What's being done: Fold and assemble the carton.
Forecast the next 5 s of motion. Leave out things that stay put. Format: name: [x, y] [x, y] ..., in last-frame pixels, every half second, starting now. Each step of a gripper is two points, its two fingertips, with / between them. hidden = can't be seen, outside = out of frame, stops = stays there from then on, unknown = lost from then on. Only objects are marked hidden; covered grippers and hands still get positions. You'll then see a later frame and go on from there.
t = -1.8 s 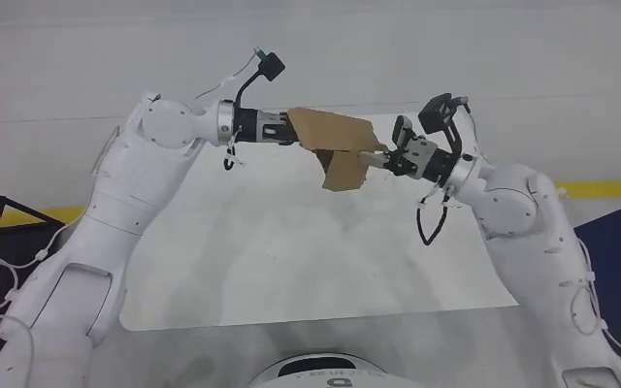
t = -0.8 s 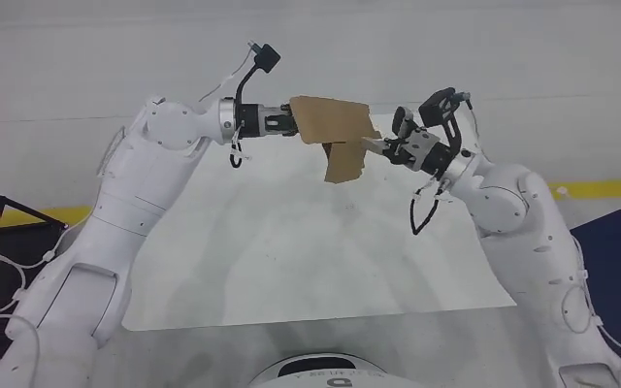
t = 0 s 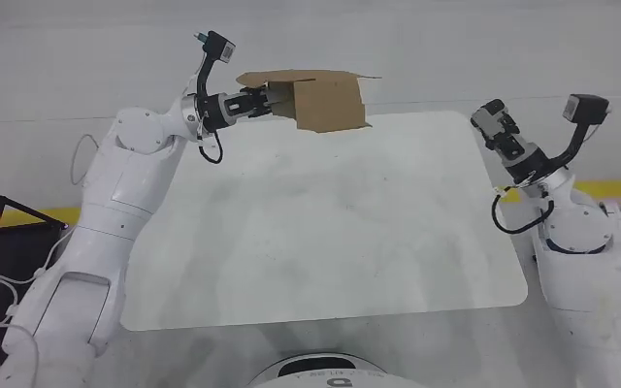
brown cardboard carton: [315, 98] [358, 151] [362, 172] [357, 173] [349, 169] [341, 162] [338, 157] [343, 156] [345, 152] [344, 145] [340, 132]
robot's left gripper: [295, 92]/[295, 92] [336, 141]/[336, 141] [345, 158]/[344, 158] [339, 162]/[339, 163] [332, 161]/[332, 162] [323, 146]/[323, 147] [328, 140]/[328, 140] [334, 140]/[334, 141] [336, 140]/[336, 141] [331, 133]/[331, 134] [326, 123]/[327, 124]
robot's right gripper: [478, 115]/[480, 104] [450, 125]/[469, 117] [443, 133]/[452, 108] [419, 156]/[431, 118] [406, 163]/[422, 120] [421, 138]/[458, 102] [407, 161]/[414, 119] [389, 169]/[377, 145] [388, 134]/[372, 141] [411, 123]/[395, 132] [432, 114]/[434, 111]

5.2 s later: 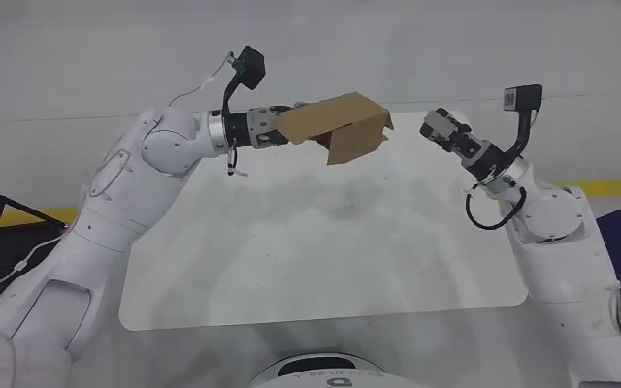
brown cardboard carton: [340, 126] [339, 127] [343, 132] [347, 145] [351, 145] [351, 150] [350, 165] [351, 159] [352, 158] [353, 156] [348, 154]
robot's left gripper: [321, 120]/[321, 120] [320, 120]/[320, 120] [323, 127]/[323, 128] [327, 139]/[327, 139] [333, 147]/[332, 147] [337, 154]/[337, 154] [335, 154]/[335, 155] [332, 145]/[332, 146] [335, 149]/[335, 149] [337, 147]/[337, 147] [334, 142]/[334, 143]
robot's right gripper: [430, 117]/[426, 115] [456, 109]/[422, 107] [464, 176]/[404, 139] [436, 171]/[395, 134] [439, 179]/[386, 142] [459, 159]/[411, 141] [455, 164]/[416, 148] [444, 174]/[426, 150] [420, 203]/[403, 163] [408, 185]/[392, 151] [400, 165]/[390, 154]

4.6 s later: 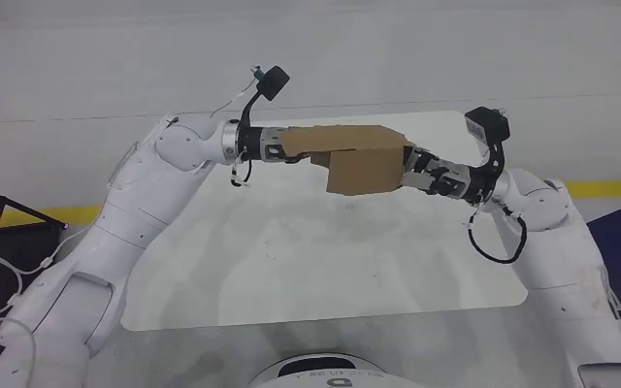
brown cardboard carton: [353, 156] [347, 153] [341, 150] [339, 148] [343, 146] [341, 144] [339, 144] [332, 145] [336, 145] [340, 142] [336, 146]
robot's left gripper: [336, 146]/[336, 147] [331, 140]/[331, 141] [326, 137]/[326, 137] [328, 134]/[328, 135] [330, 135]/[330, 135] [327, 135]/[327, 135] [322, 140]/[322, 140] [315, 136]/[315, 136] [321, 136]/[321, 137] stops
robot's right gripper: [407, 182]/[389, 151] [400, 165]/[391, 154] [399, 172]/[388, 159] [389, 178]/[378, 165] [394, 179]/[376, 155] [377, 160]/[377, 160] [376, 156]/[376, 155] [388, 146]/[387, 138] [388, 126]/[397, 111] [376, 136]/[371, 128] [375, 135]/[370, 129]

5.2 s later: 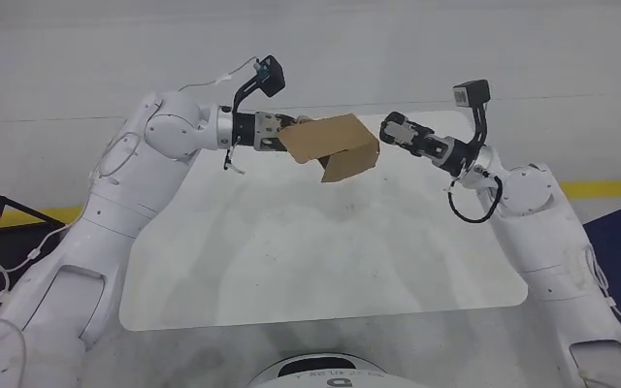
brown cardboard carton: [336, 145] [342, 135] [333, 111] [321, 99] [319, 106] [322, 116] [331, 123] [340, 127] [349, 130] [343, 138] [335, 144]
robot's left gripper: [319, 136]/[319, 136] [321, 134]/[321, 135] [314, 122]/[314, 123] [310, 120]/[309, 120] [310, 130]/[310, 129] [311, 140]/[310, 140] [317, 145]/[317, 144] [265, 148]/[241, 132] [265, 158]/[216, 139] [309, 171]/[261, 137] [326, 158]/[303, 138]
robot's right gripper: [390, 128]/[383, 122] [423, 113]/[410, 107] [420, 127]/[423, 97] [404, 128]/[428, 89] [396, 143]/[416, 92] [384, 149]/[391, 121] [381, 146]/[381, 143] [391, 141]/[392, 140] [394, 138]/[395, 137] [377, 143]/[377, 142] [373, 157]/[373, 156]

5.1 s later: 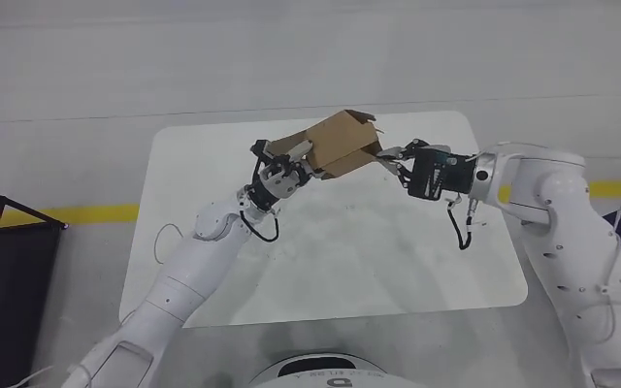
brown cardboard carton: [335, 145] [343, 147] [336, 157] [328, 149] [322, 147] [321, 165] [321, 176] [321, 169] stops
robot's left gripper: [327, 157]/[309, 140] [323, 160]/[298, 139] [325, 157]/[306, 142] [309, 141]/[308, 141] [292, 137]/[291, 137] [290, 160]/[290, 160] [298, 165]/[298, 165] [299, 160]/[298, 160] stops
robot's right gripper: [374, 158]/[374, 158] [379, 158]/[379, 157] [370, 168]/[370, 168] [373, 167]/[376, 154] [401, 175]/[432, 101] [410, 137]/[464, 66] [386, 143]/[427, 62] [373, 151]/[407, 64] [359, 175]/[381, 87] [352, 192]/[369, 107] [358, 179]/[364, 140]

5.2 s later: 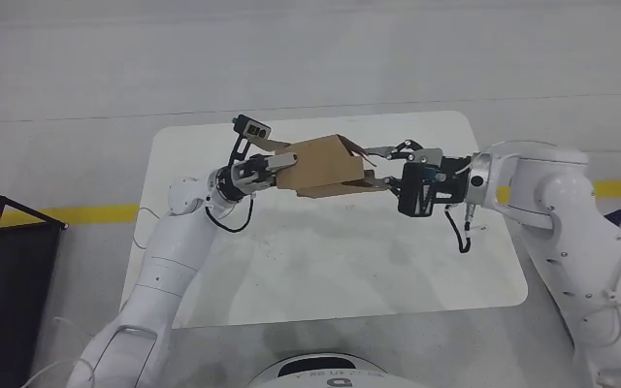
brown cardboard carton: [323, 166] [323, 168] [319, 172] [316, 171] [310, 167] [309, 165] [308, 165] [304, 164] [307, 166] stops
robot's left gripper: [300, 158]/[300, 157] [301, 160]/[300, 160] [301, 162]/[300, 162] [297, 162]/[297, 162] [287, 159]/[286, 158] [285, 159]/[285, 159] [284, 159]/[283, 159] [280, 157]/[279, 157] [283, 161]/[283, 160] stops
robot's right gripper: [362, 185]/[367, 144] [358, 177]/[364, 144] [346, 188]/[349, 154] [338, 188]/[340, 155] [372, 150]/[381, 122] [357, 172]/[363, 145] [343, 169]/[347, 140] [365, 172]/[371, 141] [334, 181]/[337, 155] [332, 204]/[337, 128] [340, 176]/[363, 93]

